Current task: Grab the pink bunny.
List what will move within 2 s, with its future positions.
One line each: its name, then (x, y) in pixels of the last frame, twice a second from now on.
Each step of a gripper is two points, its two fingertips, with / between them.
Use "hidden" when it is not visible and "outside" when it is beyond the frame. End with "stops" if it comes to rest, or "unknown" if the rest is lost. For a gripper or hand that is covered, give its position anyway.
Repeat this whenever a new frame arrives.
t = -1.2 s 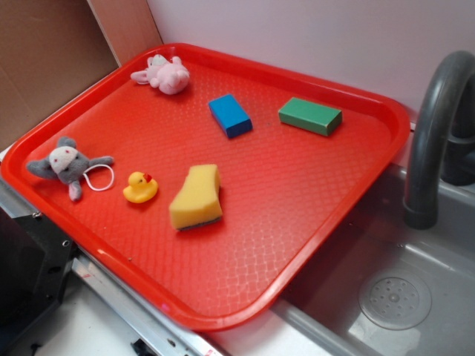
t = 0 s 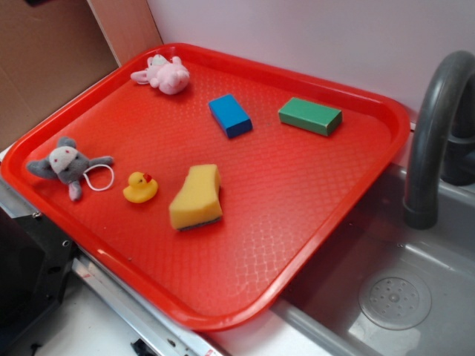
robot's right gripper: outside (108, 23)/(159, 2) (126, 51)/(172, 33) (159, 88)/(201, 74) (162, 77)/(195, 71)

